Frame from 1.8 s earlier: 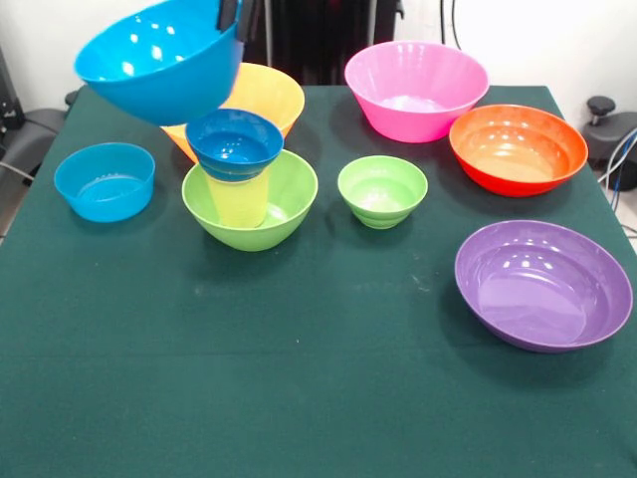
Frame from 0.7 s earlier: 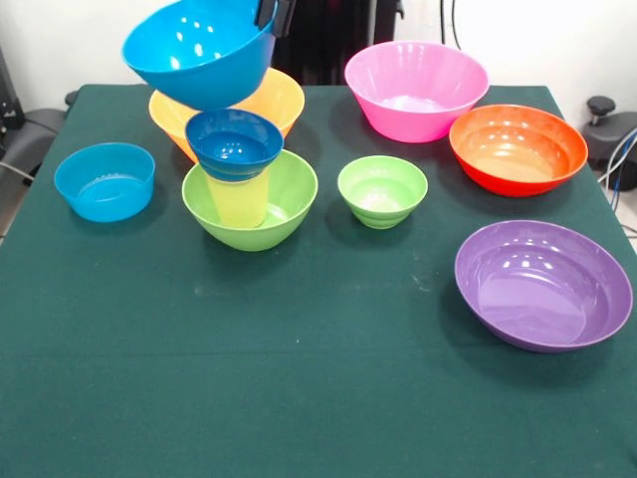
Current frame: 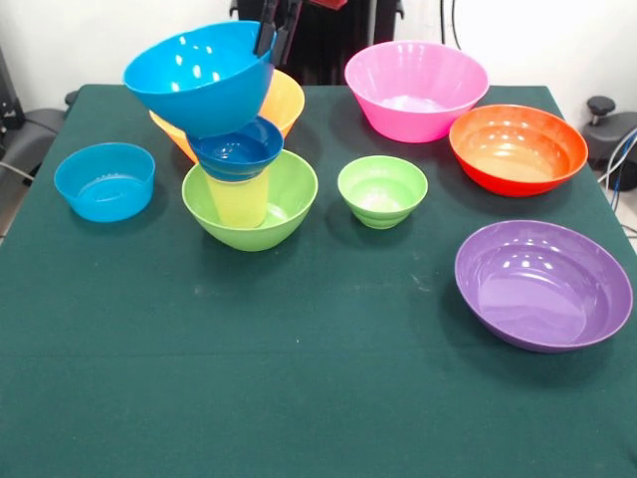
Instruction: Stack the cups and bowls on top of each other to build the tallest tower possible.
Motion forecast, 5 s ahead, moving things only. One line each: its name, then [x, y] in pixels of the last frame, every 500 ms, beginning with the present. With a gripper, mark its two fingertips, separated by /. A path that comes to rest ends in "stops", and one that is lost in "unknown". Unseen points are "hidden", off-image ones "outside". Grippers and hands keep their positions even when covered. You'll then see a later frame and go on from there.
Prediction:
large blue bowl: [200, 77] [209, 84] [209, 93] [200, 98] [210, 99] [216, 100] [208, 101] [207, 104] [208, 105] [215, 104] [229, 101]
gripper: [273, 60]/[273, 60] [286, 70]/[286, 70] [276, 78]/[276, 78] [266, 84]/[266, 84] [278, 88]/[278, 88] [284, 86]/[284, 86] [274, 88]/[274, 88] [274, 96]/[274, 96] [275, 96]/[275, 96] [279, 96]/[279, 96] [296, 88]/[296, 88]

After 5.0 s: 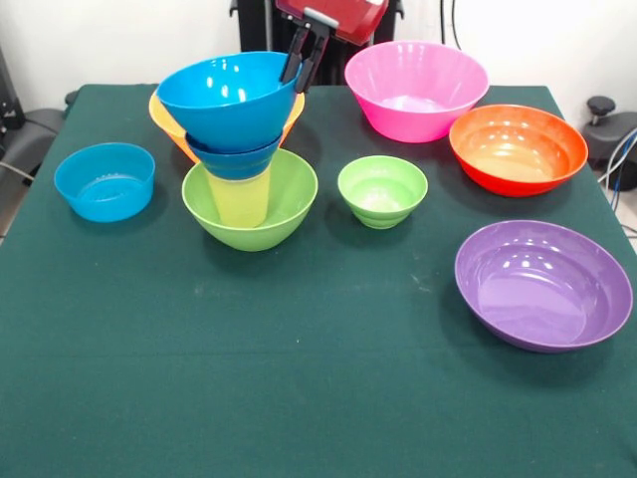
large blue bowl: [229, 101] [225, 101] [218, 99] [212, 99] [209, 99] [222, 101] stops
gripper: [297, 87]/[297, 87] [293, 90]/[293, 90] [282, 90]/[282, 90] [276, 91]/[276, 91] [274, 91]/[274, 91] [290, 99]/[257, 83] [292, 102]/[257, 85] [294, 106]/[259, 89] [297, 101]/[261, 85] [302, 92]/[265, 76] [321, 87]/[283, 70]

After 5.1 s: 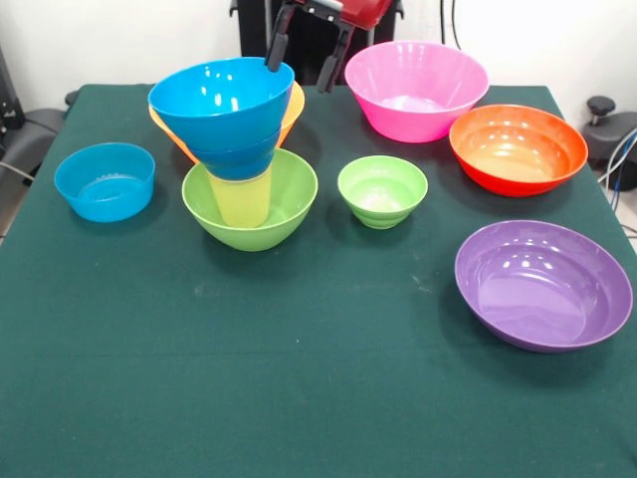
gripper: [322, 86]/[283, 70] [340, 77]/[302, 60] [382, 74]/[343, 57] [420, 101]/[382, 85] [412, 122]/[378, 107] [394, 120]/[364, 104] [392, 118]/[362, 102] [411, 119]/[380, 105] [467, 153]/[431, 140] [545, 198]/[504, 184] [601, 186]/[560, 171]

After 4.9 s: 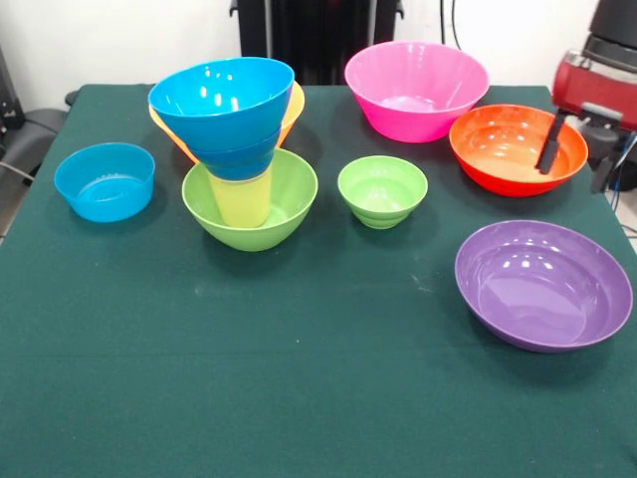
gripper: [592, 190]/[551, 175] [621, 177]/[582, 162] [599, 187]/[564, 170] [566, 196]/[535, 178] [584, 192]/[552, 175] [569, 189]/[538, 171] [544, 192]/[515, 175] [529, 211]/[503, 194] [536, 205]/[510, 189] [552, 195]/[525, 179] [557, 195]/[530, 179]

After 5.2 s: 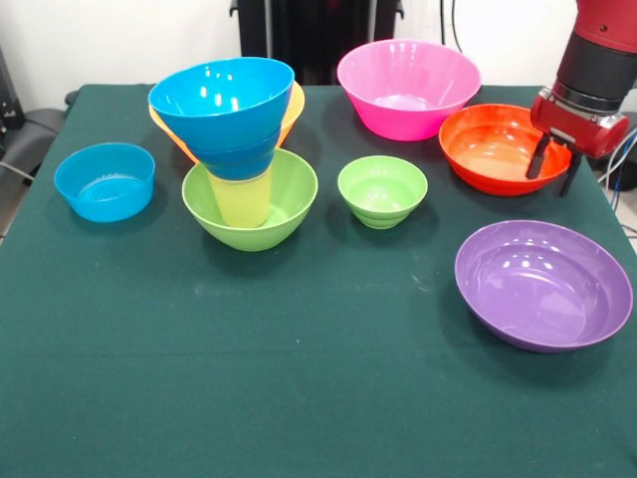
shallow red-orange bowl: [506, 149] [503, 147] [504, 143] [520, 103] [520, 33] [462, 13] [328, 0] [256, 4] [254, 27] [239, 40] [212, 44]
gripper: [557, 192]/[538, 181] [553, 180]/[549, 178] [558, 163]/[556, 162] [570, 100]/[570, 100] [576, 34]/[576, 34] [513, 2]/[513, 2] outside outside [306, 26]/[306, 26] [291, 38]/[291, 38] [272, 42]/[272, 42]

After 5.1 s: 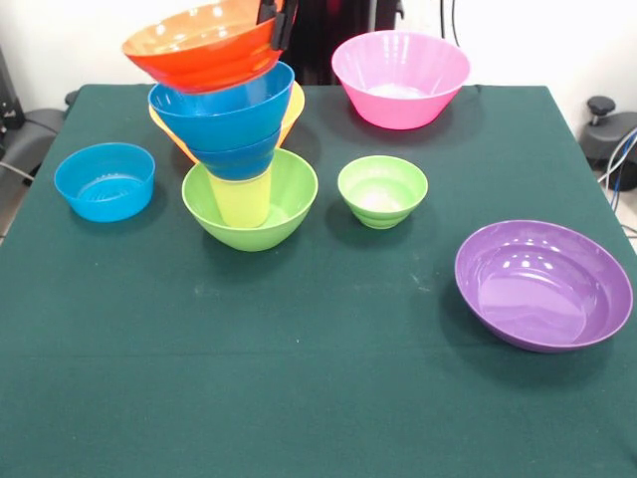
shallow red-orange bowl: [207, 45] [221, 55] [234, 60] [222, 60] [203, 60] [201, 62] [210, 69] [215, 71] stops
gripper: [272, 43]/[272, 43] [290, 56]/[290, 56] [304, 60]/[304, 60] [297, 62]/[297, 62] [272, 62]/[272, 62] [271, 65]/[271, 65] [277, 76]/[277, 76] [282, 80]/[282, 80] [286, 80]/[282, 79] [303, 88]/[268, 71] [305, 86]/[270, 69]

